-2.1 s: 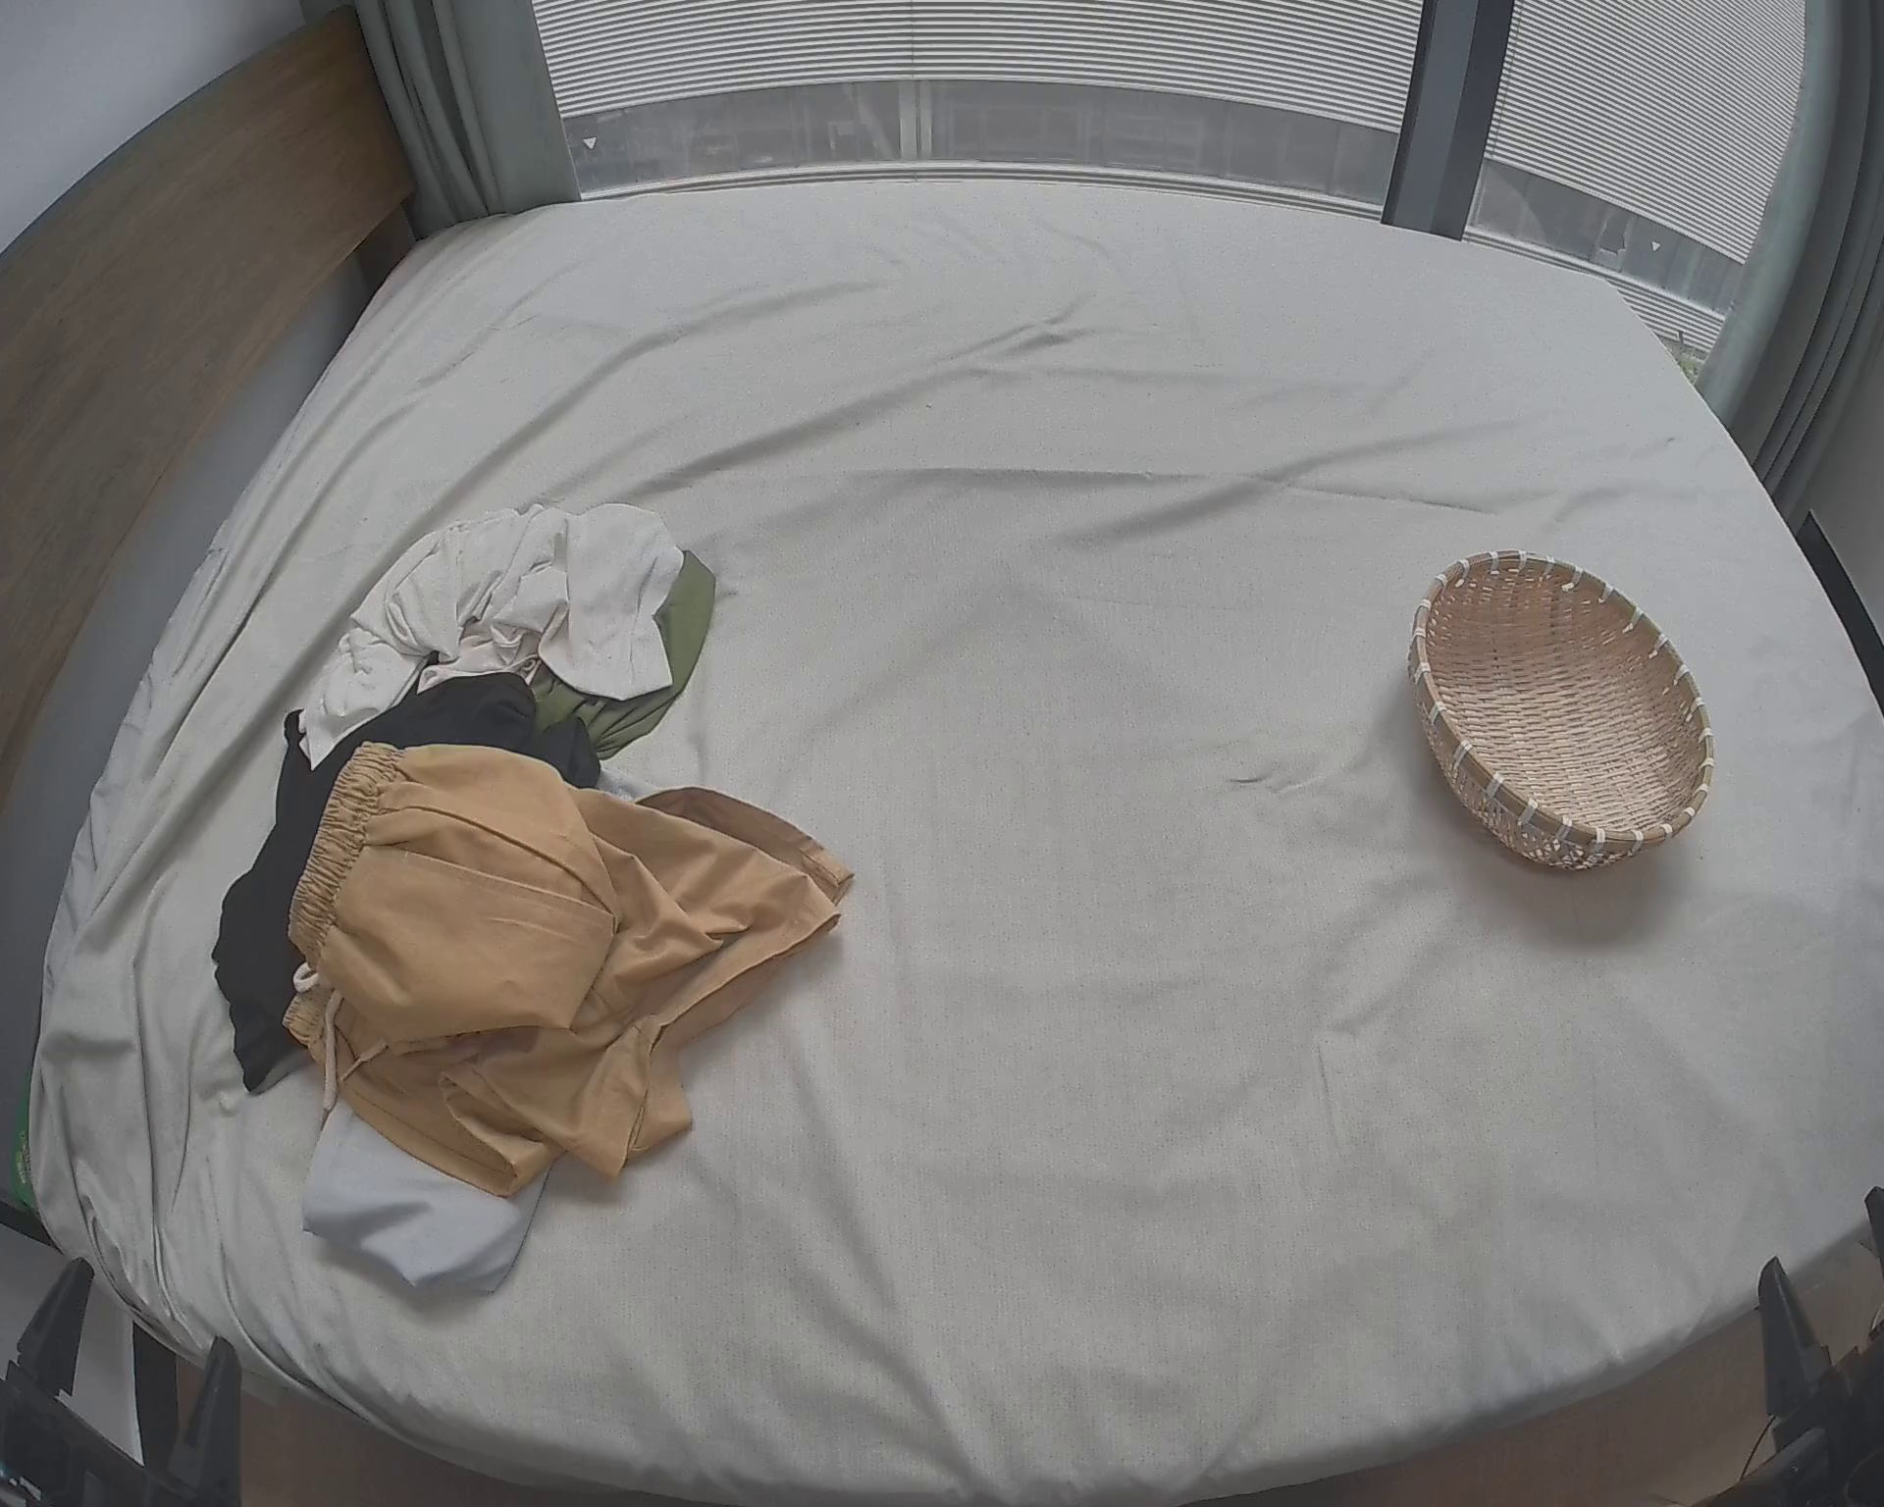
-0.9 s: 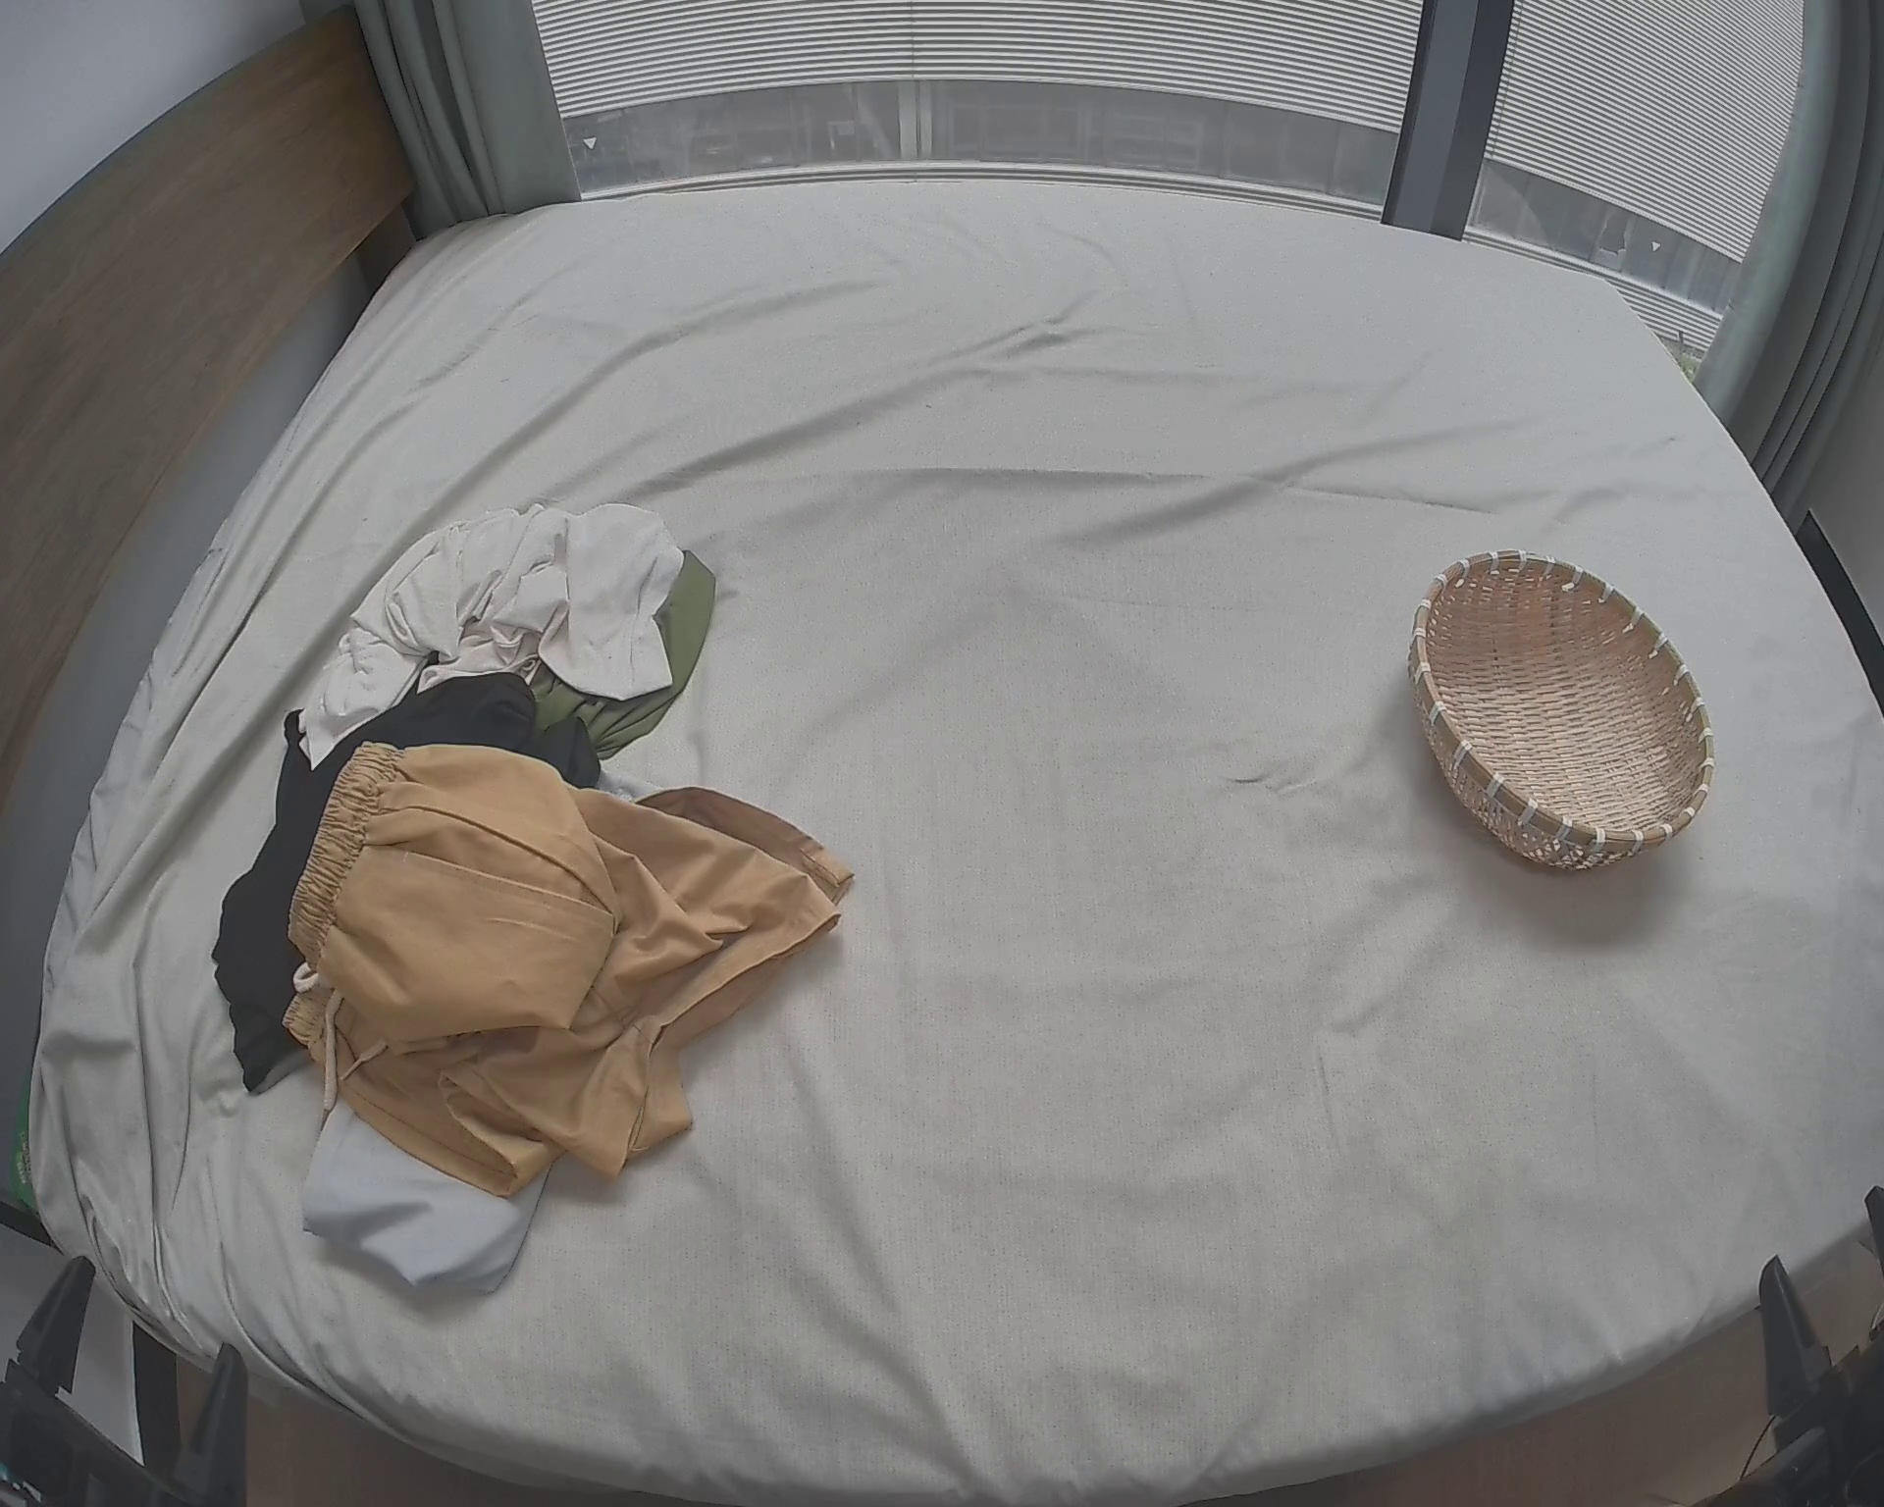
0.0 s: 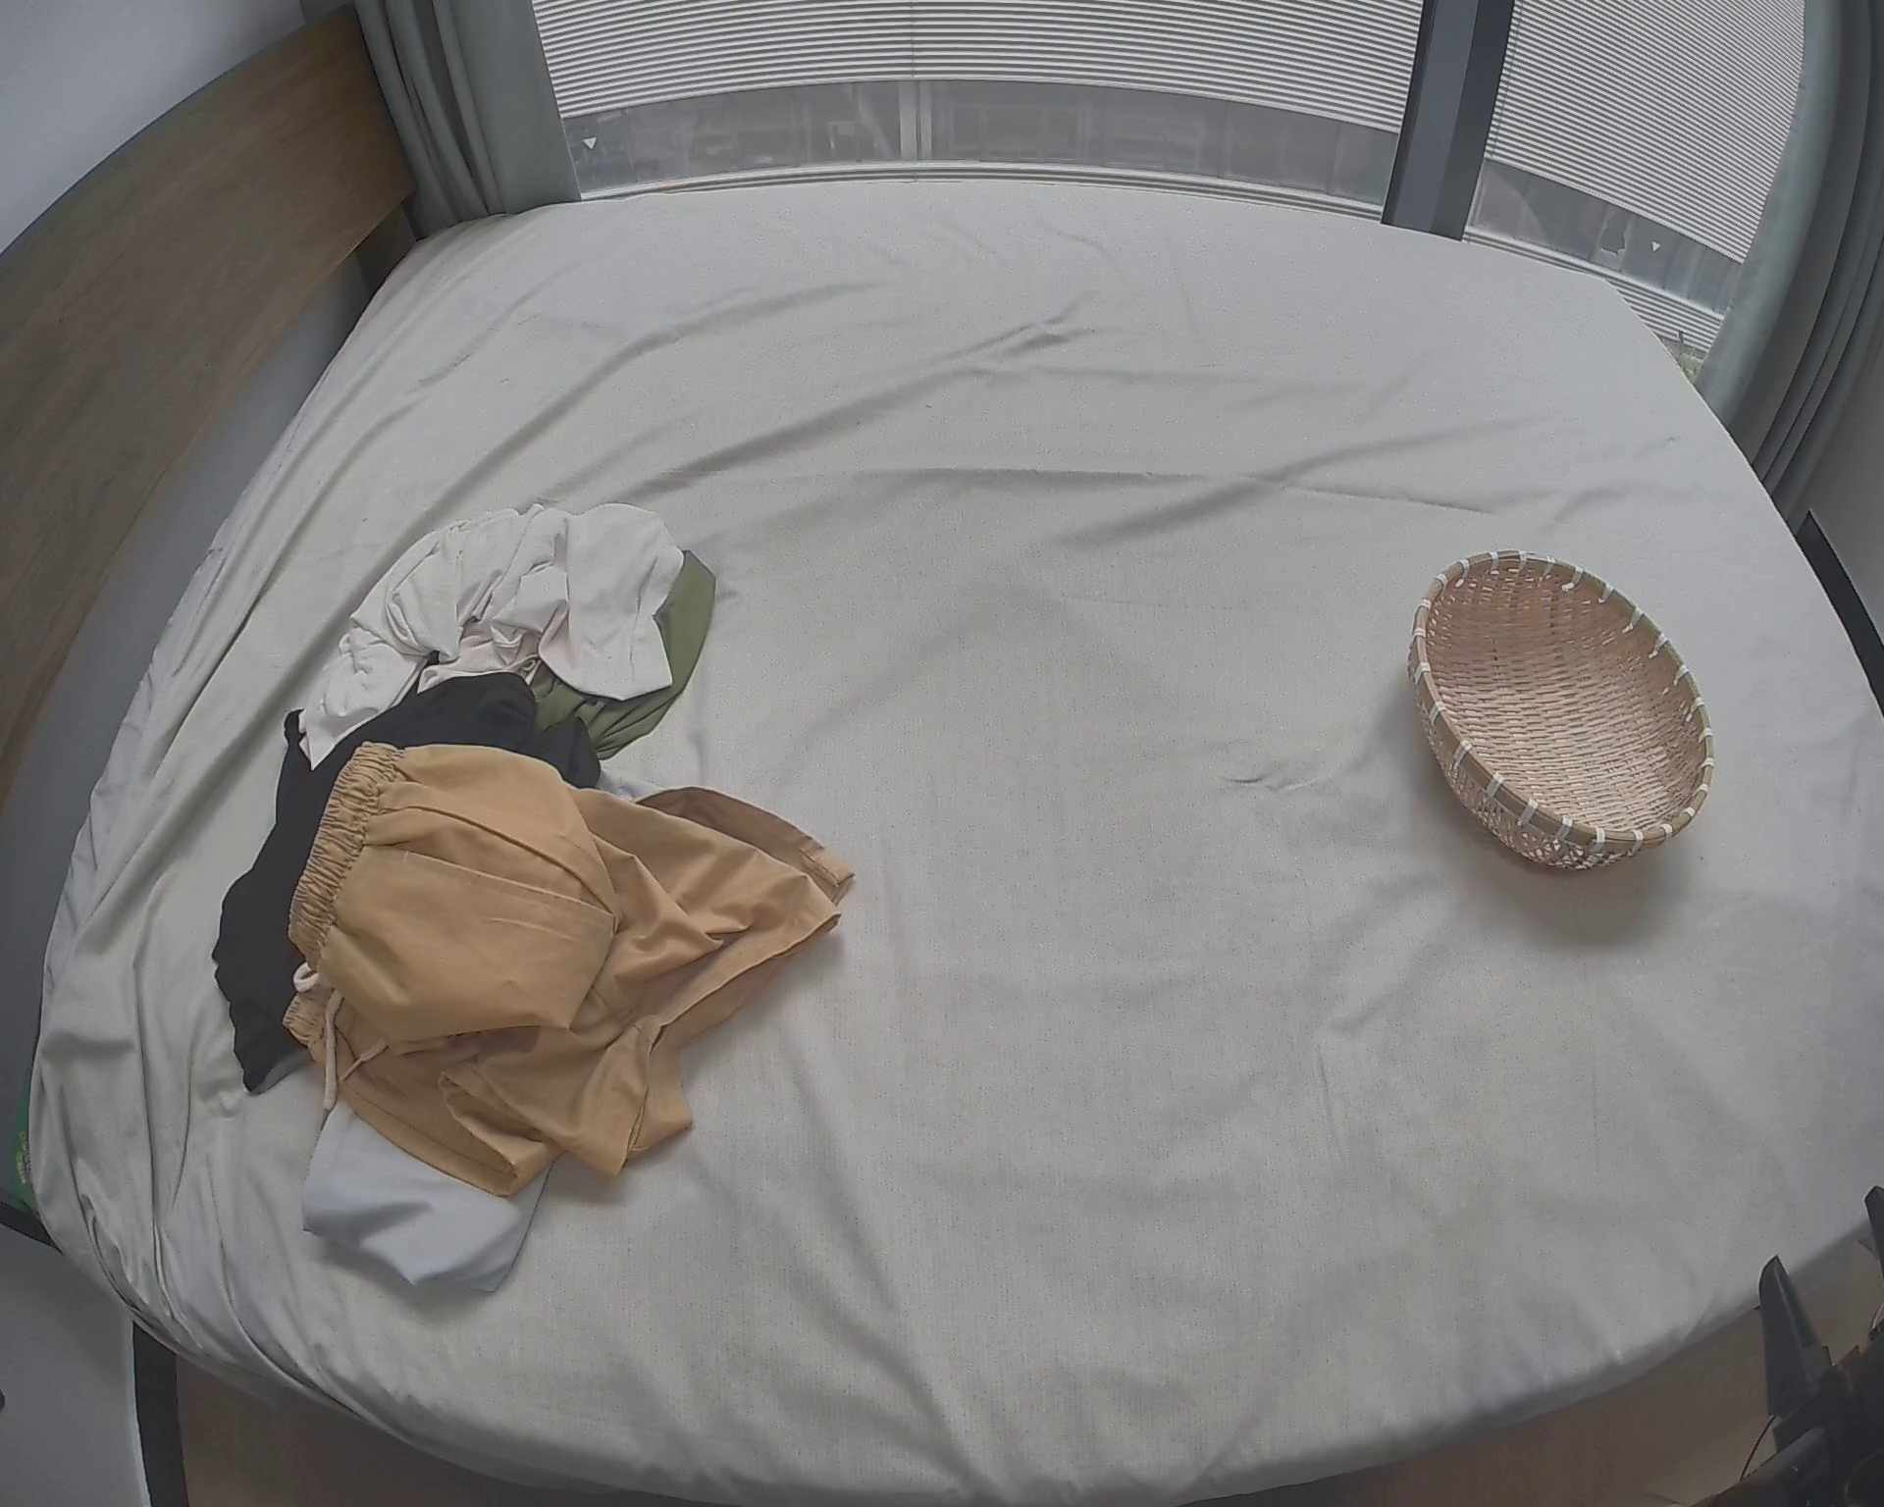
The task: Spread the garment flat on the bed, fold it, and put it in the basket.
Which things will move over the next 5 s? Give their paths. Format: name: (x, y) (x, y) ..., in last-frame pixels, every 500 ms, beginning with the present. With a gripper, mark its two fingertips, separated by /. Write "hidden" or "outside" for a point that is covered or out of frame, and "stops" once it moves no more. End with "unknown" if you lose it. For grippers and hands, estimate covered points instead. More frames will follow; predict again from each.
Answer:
robot's left gripper: outside (270, 1106)/(339, 1120) (410, 1123)/(503, 1092) (502, 1179)/(601, 1125) (552, 1175)/(655, 1121) (565, 1160)/(669, 1109) (579, 1163)/(683, 1112) (598, 1160)/(701, 1110) (597, 1139)/(700, 1087) (636, 1117)/(672, 1099) (702, 1075)/(707, 1072)

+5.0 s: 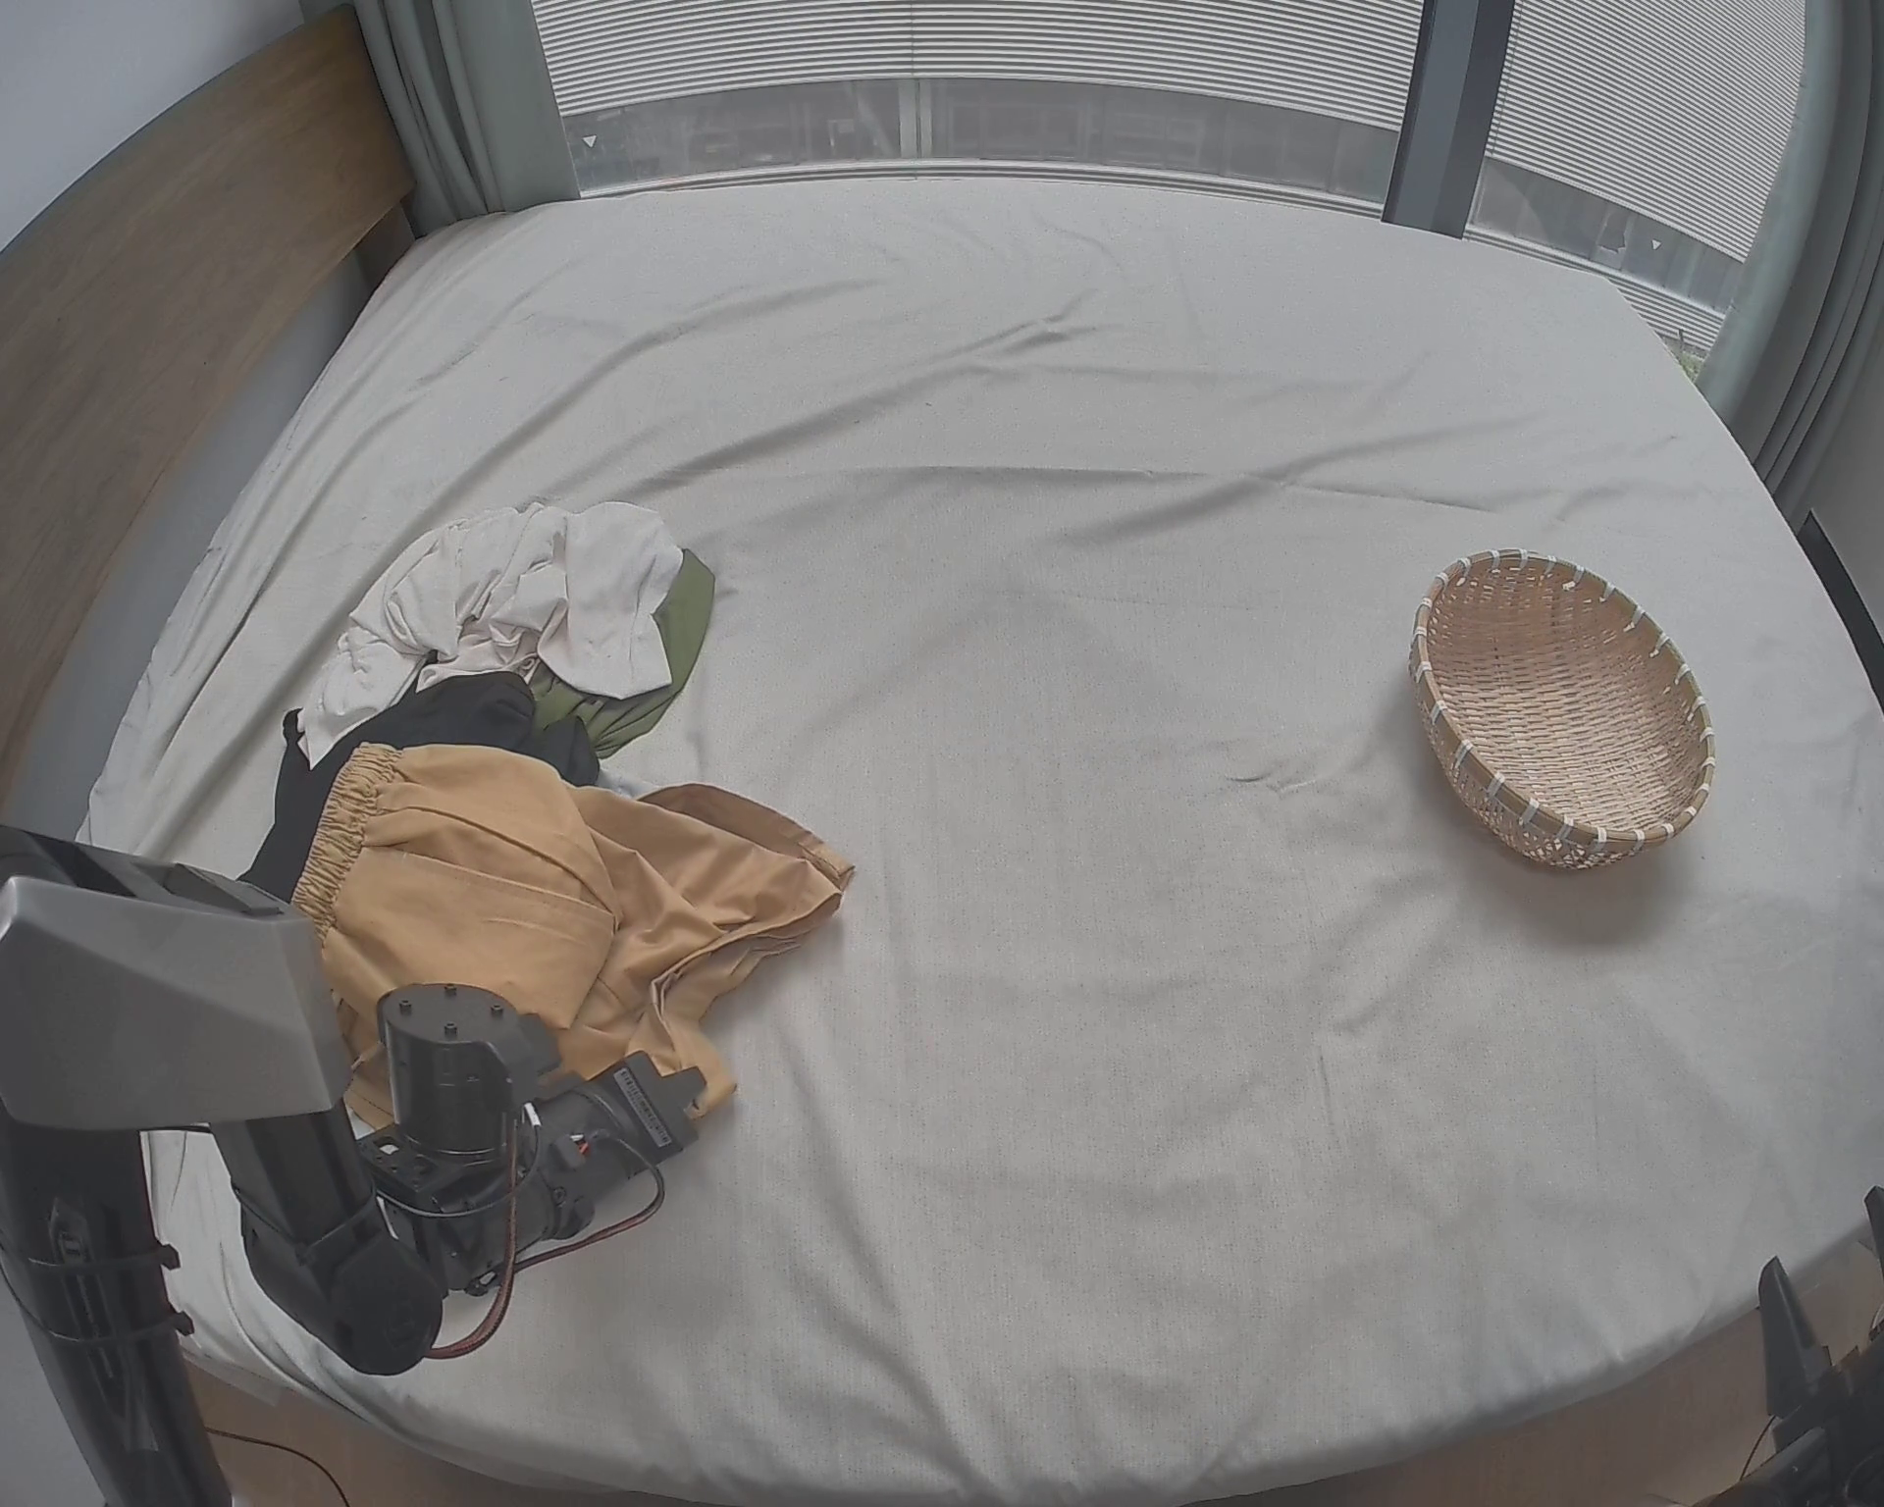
tan drawstring shorts: (551, 942) (590, 947) (682, 966) (787, 989) (873, 1010) (883, 1029) (893, 1047) stops
robot's left gripper: (702, 1075)/(707, 1072) (838, 1077)/(844, 1075) (987, 1071)/(994, 1069) (1145, 1053)/(1153, 1051) (1232, 1064)/(1240, 1062) (1200, 1085)/(1321, 1070) (1114, 1166)/(1264, 1156) (897, 1148)/(1050, 1148) (597, 1084)/(707, 1074) (492, 1071)/(586, 1065) (527, 1124)/(629, 1131)

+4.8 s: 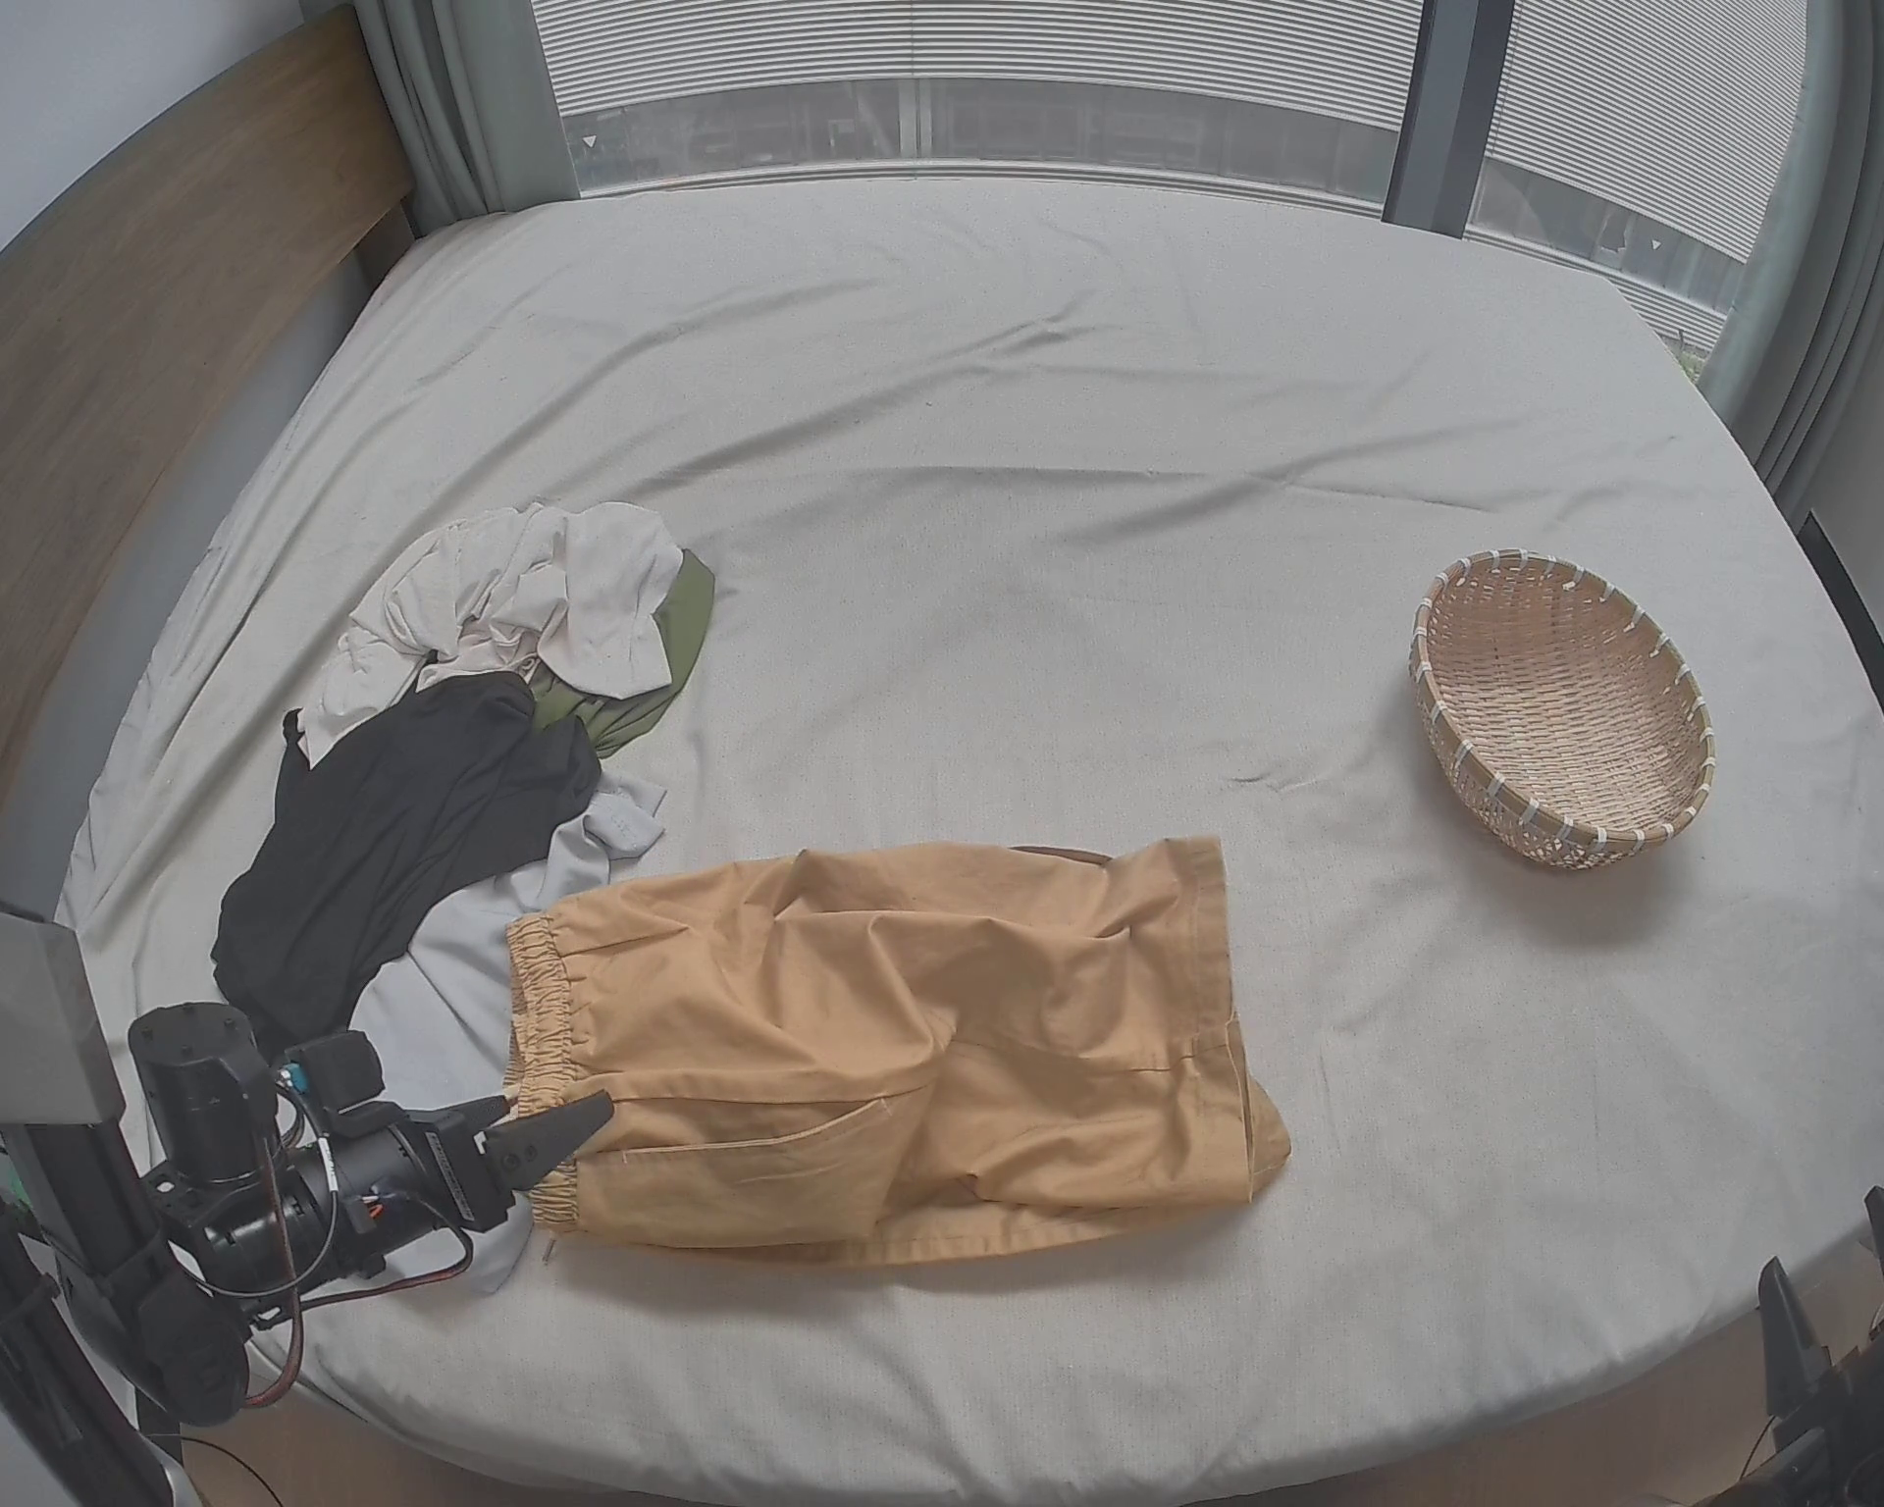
tan drawstring shorts: (895, 1054) (896, 1054) (901, 1054) (901, 1054) (898, 1052) (880, 1019) (867, 953) (894, 907) (920, 861) (959, 791) (950, 804)
robot's left gripper: (507, 1104)/(608, 1107) (571, 1148)/(675, 1163) (604, 1129)/(707, 1158) (629, 1120)/(733, 1147) (669, 1118)/(676, 1119) (660, 804)/(665, 803) (714, 622)/(719, 621) (730, 629)/(735, 628) (823, 421)/(829, 418) (929, 241)/(935, 235) (909, 343)/(915, 338)
robot's right gripper: (1781, 1252)/(1876, 1186) (1781, 1252)/(1877, 1186) (1781, 1252)/(1876, 1186) (1781, 1252)/(1877, 1186) (1781, 1252)/(1876, 1186) (1781, 1252)/(1877, 1186) (1781, 1252)/(1877, 1186) (1782, 1251)/(1876, 1187) (1780, 1253)/(1876, 1187) (1780, 1253)/(1876, 1187) (1846, 1192)/outside

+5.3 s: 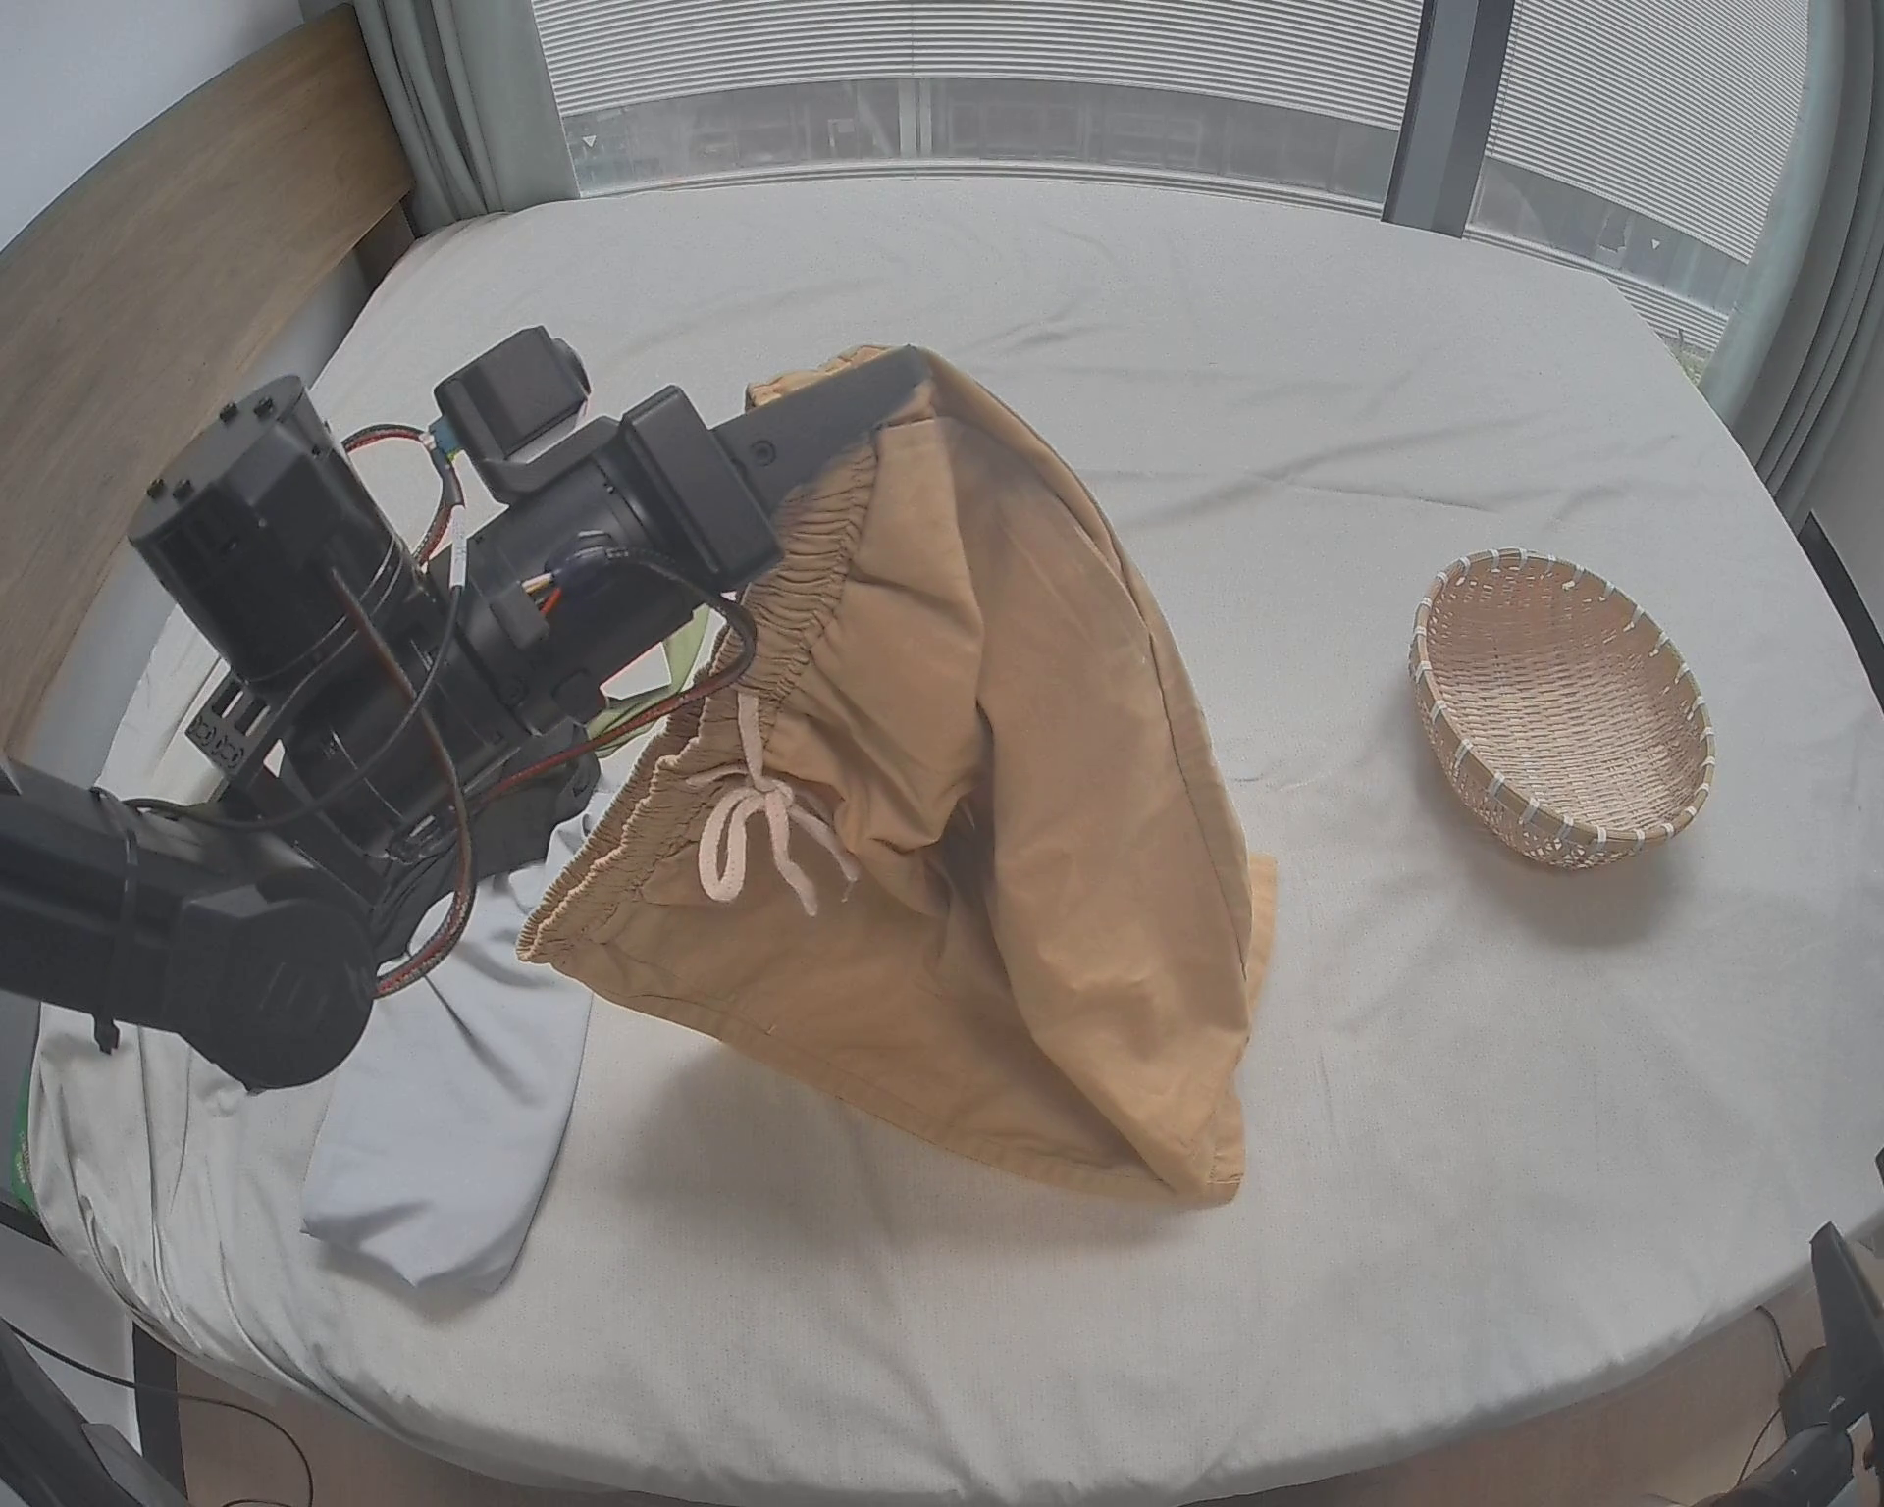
tan drawstring shorts: (945, 812) (942, 821) (939, 812) (937, 802) (934, 801) (934, 805) (947, 830) (949, 876) (936, 897) stops
robot's left gripper: (907, 366)/(913, 362) (905, 386)/(911, 382) (881, 371)/(887, 367) (876, 331)/(881, 327) (876, 330)/(882, 326) (846, 347)/(852, 343) (742, 485)/(747, 482) (711, 589)/(716, 587) stops
robot's right gripper: (1833, 1214)/(1882, 1143) (1726, 1022)/(1741, 1028) (1392, 974)/(1459, 1017) (1208, 998)/(1292, 1045) (1187, 952)/(1259, 999) (1253, 961)/(1256, 963) (1369, 884)/(1371, 887) (1331, 895)/(1352, 916) (1263, 926)/(1324, 985) (1217, 963)/(1268, 1042) (1245, 984)/(1246, 989)

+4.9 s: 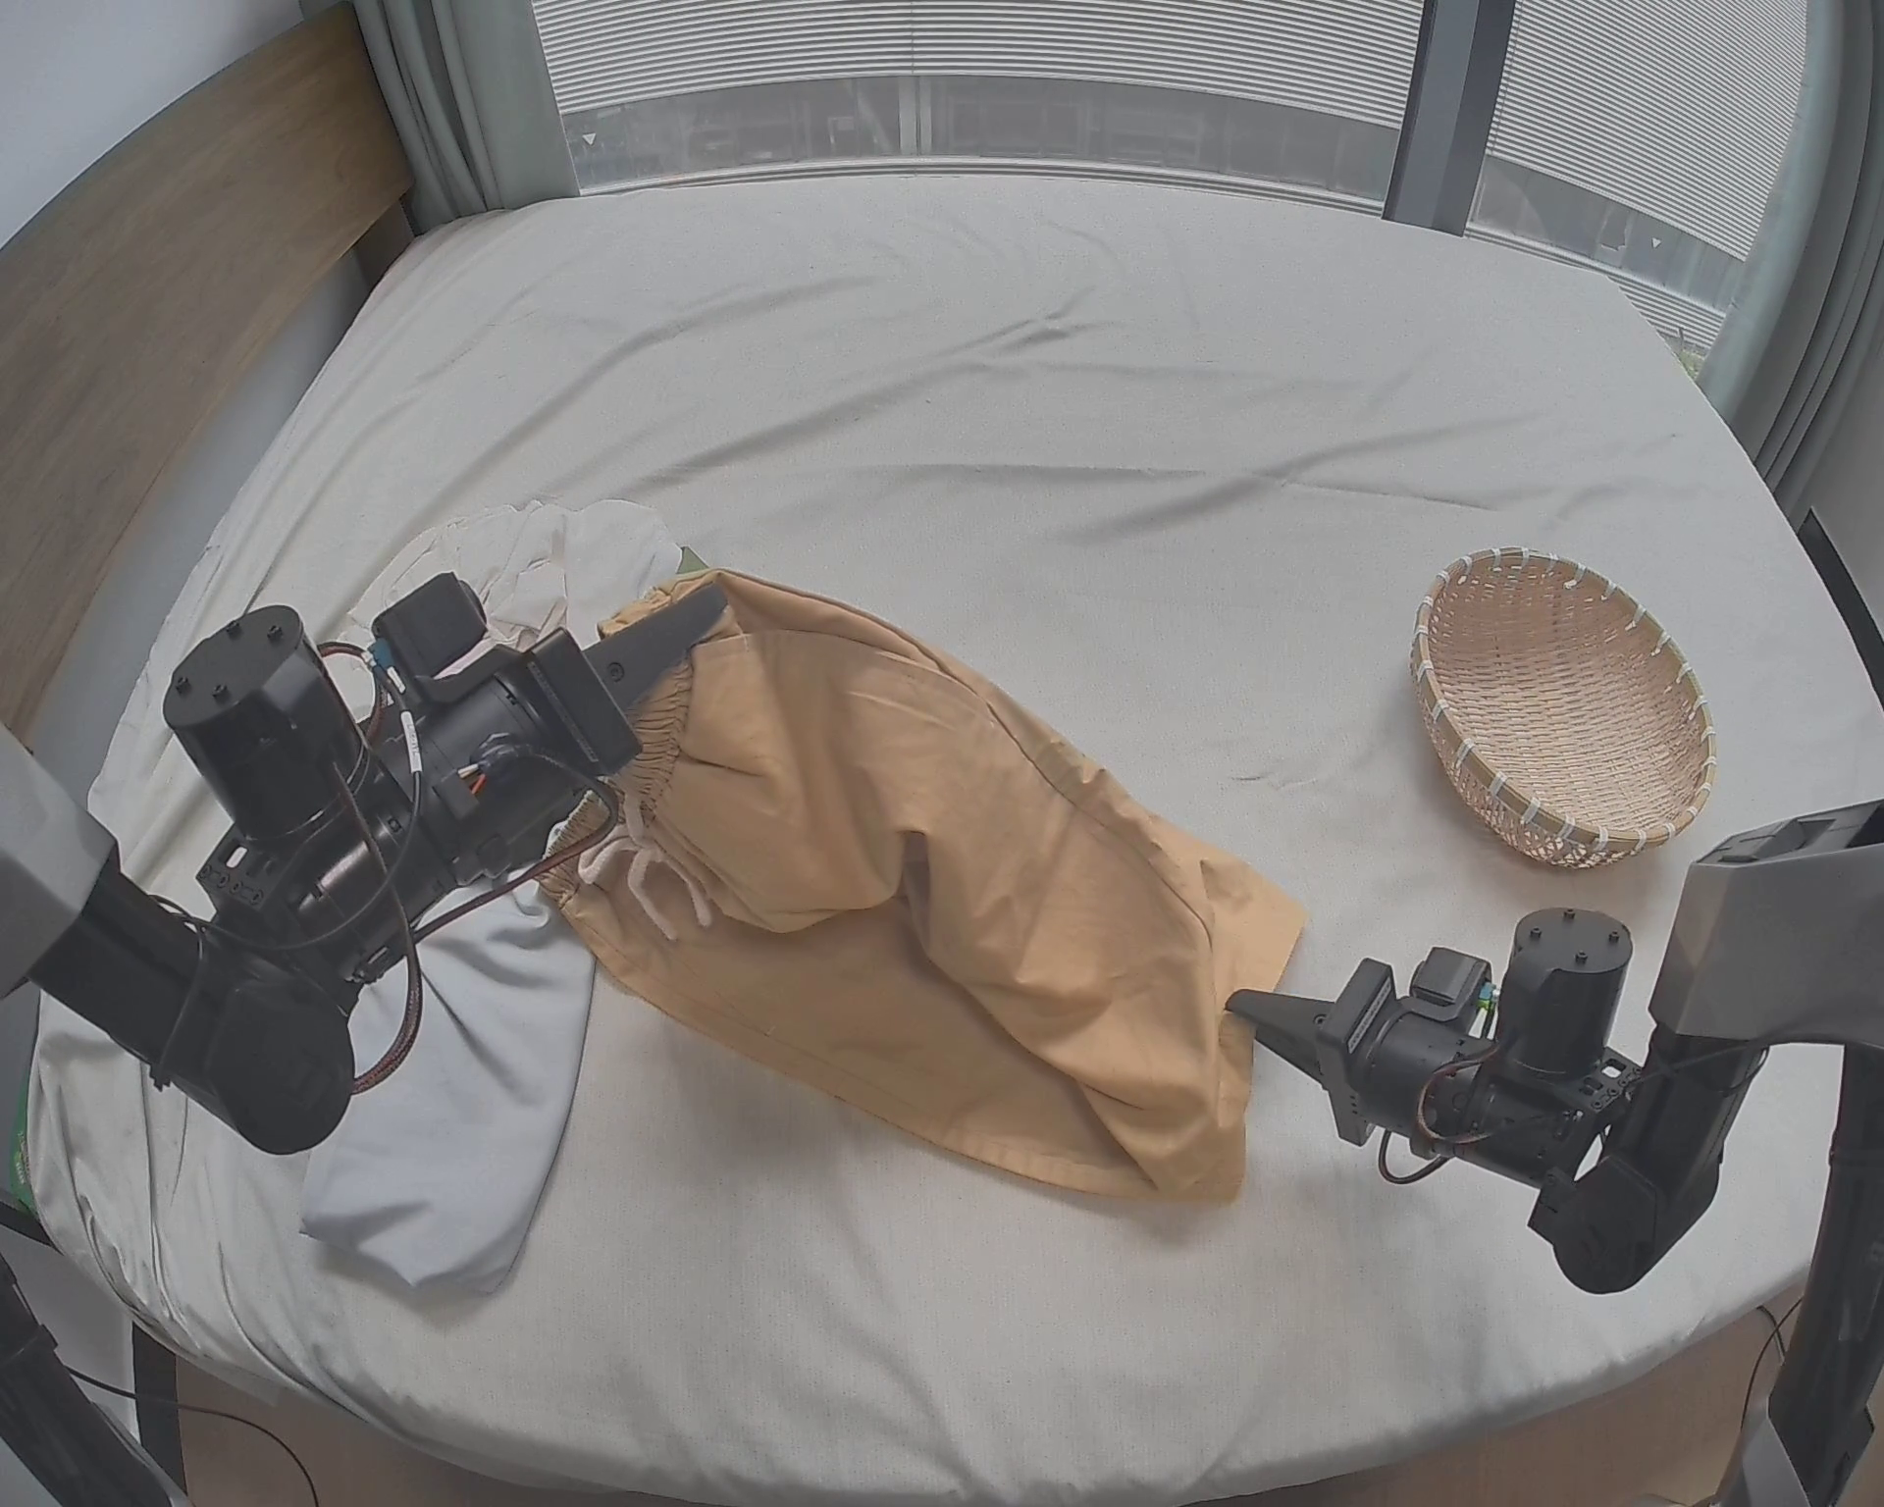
tan drawstring shorts: (936, 898) (942, 892) (948, 892) (945, 897) (945, 898) (945, 895) (971, 841) (998, 776) (1027, 720) (1049, 681) (1007, 725)
robot's left gripper: (709, 598)/(714, 595) (698, 604)/(703, 601) (694, 613)/(700, 610) (698, 613)/(702, 611) (701, 615)/(705, 613) (700, 613)/(705, 611) (704, 559)/(710, 556) (671, 486)/(675, 482) (603, 477)/(606, 473) (555, 515)/(559, 512) (536, 518)/(540, 514)
robot's right gripper: (1239, 992)/(1241, 998) (1320, 903)/(1321, 908) (1344, 862)/(1344, 867) (1265, 874)/(1282, 967) (1240, 857)/(1262, 941) (1267, 878)/(1268, 882) (1397, 676)/(1397, 682) (1487, 509)/(1488, 515) (1536, 317)/(1537, 324) (1542, 351)/(1543, 357) (1457, 443)/(1459, 447)

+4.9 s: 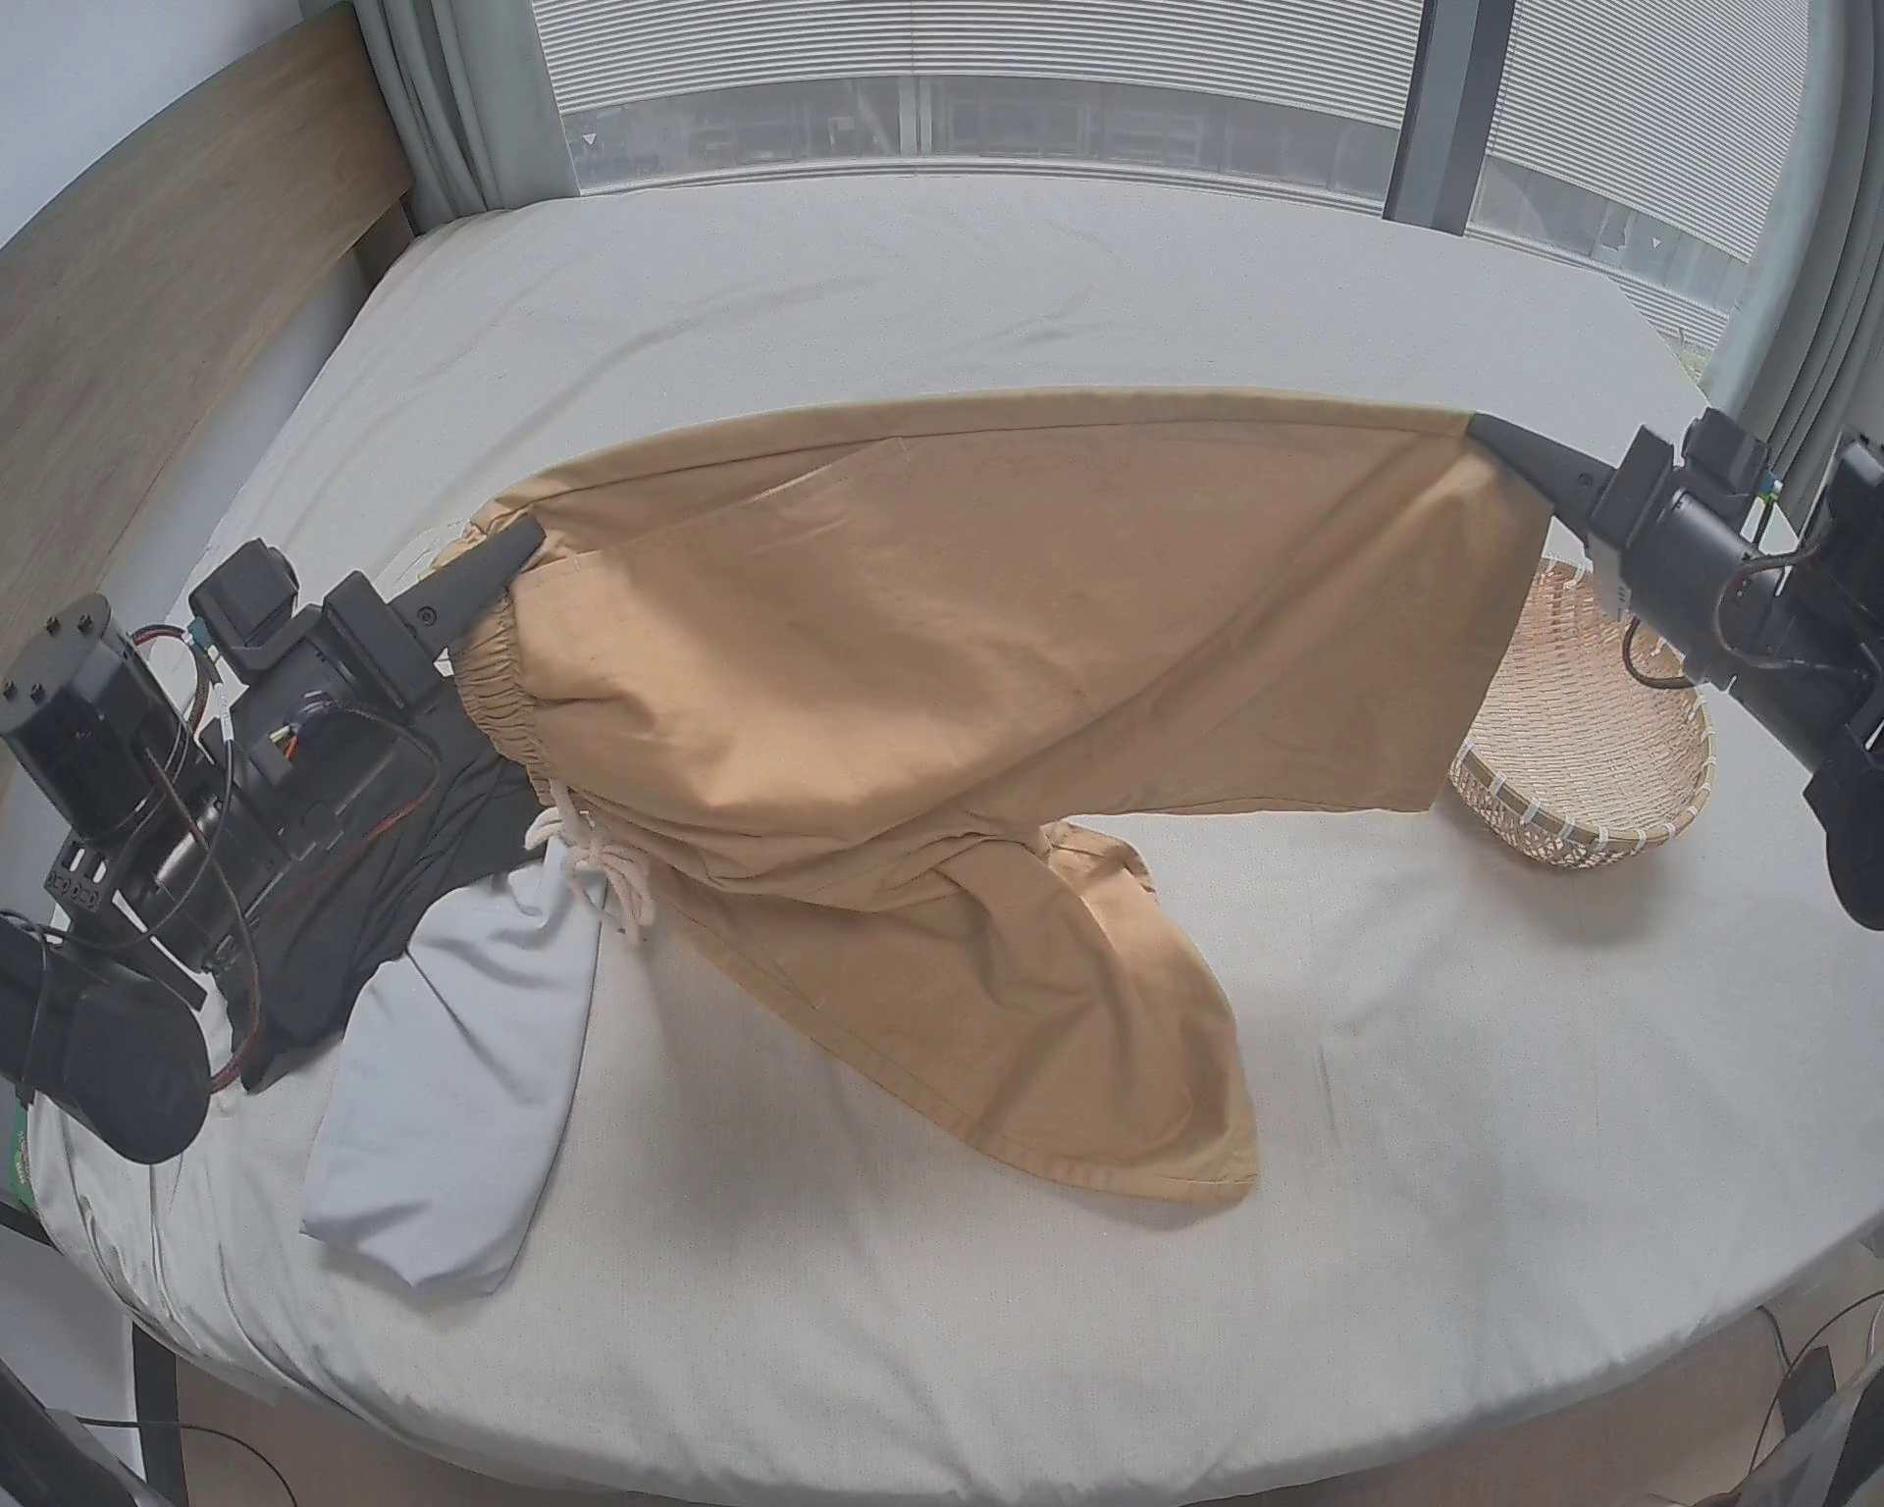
tan drawstring shorts: (1007, 721) (1007, 739) (1007, 757) (1006, 775) (1000, 793) (994, 812) (989, 827) stops
robot's left gripper: (528, 528)/(531, 524) (591, 494)/(595, 490) (660, 498)/(664, 495) (660, 544)/(722, 501) (613, 558)/(700, 500) (561, 652)/(656, 602) (560, 819)/(651, 776) (579, 824)/(667, 781) (601, 824)/(687, 784) (623, 815)/(710, 777) (610, 810)/(698, 771)
robot's right gripper: (1474, 423)/(1475, 428) (1403, 492)/(1405, 495) (1366, 468)/(1368, 471) (1350, 450)/(1397, 500) (1351, 472)/(1415, 530) (1336, 573)/(1401, 624) (1304, 649)/(1370, 691) (1307, 656)/(1373, 696) (1306, 670)/(1372, 709) stops

